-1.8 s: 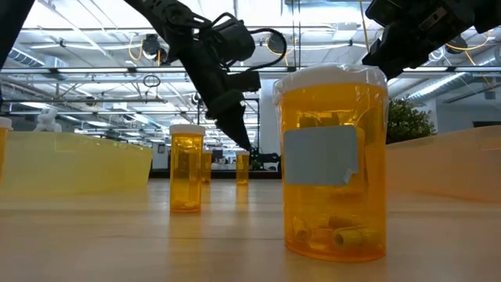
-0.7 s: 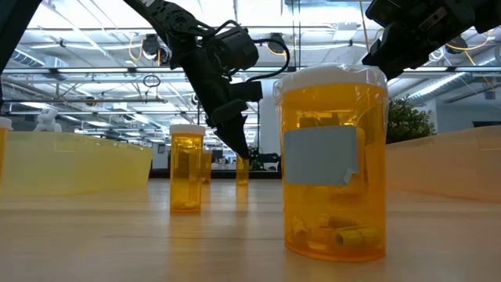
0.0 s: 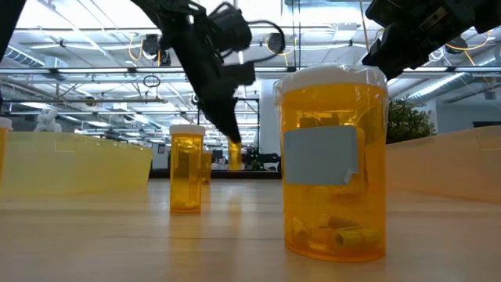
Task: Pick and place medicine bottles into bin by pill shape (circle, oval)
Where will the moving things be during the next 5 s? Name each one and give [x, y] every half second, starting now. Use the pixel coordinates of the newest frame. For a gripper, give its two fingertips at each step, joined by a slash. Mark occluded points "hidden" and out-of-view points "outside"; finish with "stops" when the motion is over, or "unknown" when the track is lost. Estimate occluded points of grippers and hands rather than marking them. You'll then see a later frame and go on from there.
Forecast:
slim amber pill bottle: [234, 154] [190, 115] [149, 97] [105, 119] [73, 139] hidden hidden hidden hidden hidden hidden
robot's left gripper: [237, 140]/[239, 140] [203, 90]/[203, 87] [152, 85]/[151, 83] [108, 104]/[108, 103] [74, 130]/[75, 131] [74, 145]/[77, 147] [78, 145]/[83, 147] [86, 143]/[90, 145] [101, 125]/[105, 126] [127, 110]/[131, 109] [146, 98]/[148, 95]
robot's right gripper: [355, 76]/[355, 76] [355, 76]/[355, 76] [354, 75]/[354, 75] [354, 75]/[354, 75] [354, 75]/[354, 75] [354, 75]/[354, 75] [354, 75]/[354, 75] [354, 75]/[354, 75] [354, 75]/[354, 75] [347, 69]/[347, 69] [318, 73]/[319, 74]

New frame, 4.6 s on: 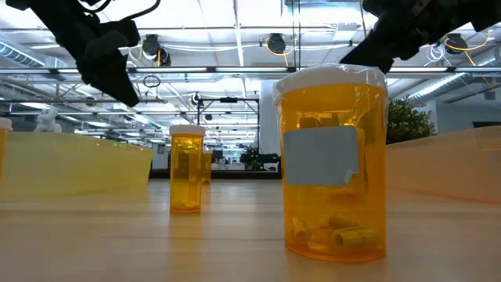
wide amber pill bottle: [201, 167] [201, 167] [201, 167] [201, 167] [201, 167] [201, 167] [201, 167] [201, 167] [201, 167] [205, 162] [229, 132]
robot's left gripper: [136, 105]/[139, 103] [148, 96]/[150, 93] stops
robot's right gripper: [342, 62]/[342, 62] [299, 71]/[299, 73] [218, 74]/[223, 79] [194, 110]/[201, 115] [193, 129]/[202, 133] [190, 144]/[201, 146] [188, 140]/[199, 141] [191, 144]/[202, 147] [193, 155]/[202, 156] [196, 154]/[204, 156] [218, 123]/[224, 128]

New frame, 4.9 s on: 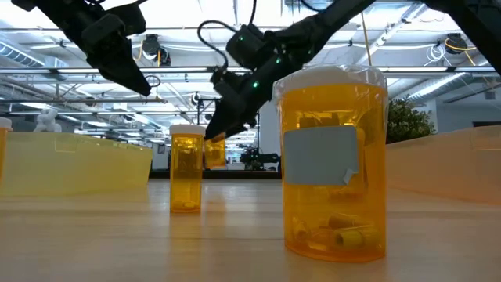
wide amber pill bottle: [214, 150] [269, 83] [336, 52] [377, 69] [403, 115] [407, 130] [408, 142] hidden hidden hidden hidden
robot's left gripper: [150, 94]/[150, 91] [151, 92]/[151, 88] [156, 87]/[157, 82] [157, 86]/[158, 81] [157, 86]/[158, 81] [157, 86]/[158, 81] [157, 86]/[158, 81] [157, 86]/[158, 81] [157, 86]/[158, 81] [157, 85]/[159, 80] [161, 81]/[162, 76]
robot's right gripper: [208, 137]/[216, 140] [260, 66]/[264, 78] [327, 36]/[329, 50] [367, 50]/[365, 64] [394, 95]/[390, 104] [397, 113]/[395, 120] [398, 125]/[397, 132] [409, 147]/[408, 151] [406, 144]/[405, 150] [375, 104]/[378, 112] [338, 106]/[344, 109]

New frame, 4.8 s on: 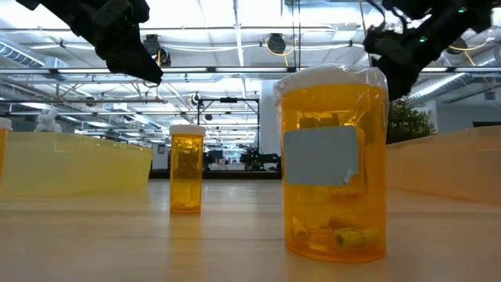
robot's right gripper: [355, 101]/[361, 107] [312, 111]/[318, 111] [296, 128]/[305, 129] [299, 143]/[311, 143] [297, 149]/[309, 148] [296, 149]/[309, 149] [296, 149]/[308, 149] [300, 152]/[309, 152] stops

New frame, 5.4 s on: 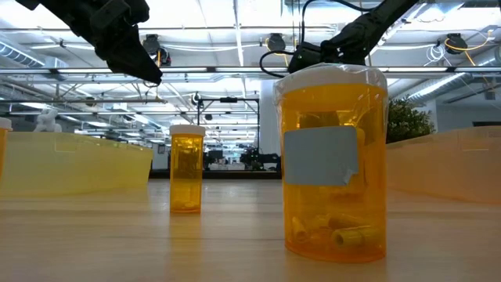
robot's right gripper: [300, 153]/[308, 153] [300, 152]/[306, 152] [301, 151]/[306, 151] [304, 145]/[309, 145] [301, 144]/[310, 143] [305, 161]/[315, 159] [307, 160]/[308, 155] [292, 158]/[287, 148] [283, 169]/[277, 157] [293, 175]/[284, 165] [295, 177]/[286, 166]

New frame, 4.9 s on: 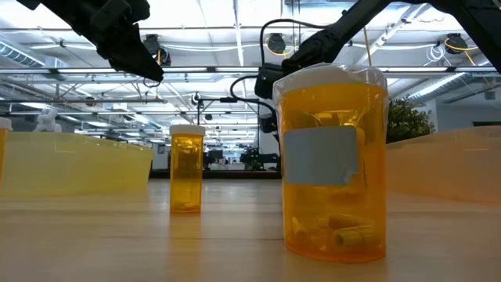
small amber pill bottle: hidden hidden hidden hidden hidden hidden hidden [287, 69] [285, 57] [284, 43] [284, 40]
robot's left gripper: [163, 80]/[163, 75] [163, 80]/[163, 75] [163, 80]/[163, 75] [163, 80]/[163, 75] [164, 79]/[164, 74] [167, 75]/[167, 70] [181, 68]/[182, 63] [214, 72]/[217, 68] [241, 74]/[251, 65] [263, 72]/[275, 60] [272, 72]/[286, 61]
robot's right gripper: [295, 177]/[285, 166] [301, 178]/[289, 167] [297, 182]/[288, 173] [298, 181]/[290, 172] [296, 145]/[293, 141] [281, 107]/[281, 113] [279, 83]/[280, 93] [284, 55]/[284, 69] [283, 32]/[280, 49] [283, 20]/[280, 39] [284, 15]/[280, 34]

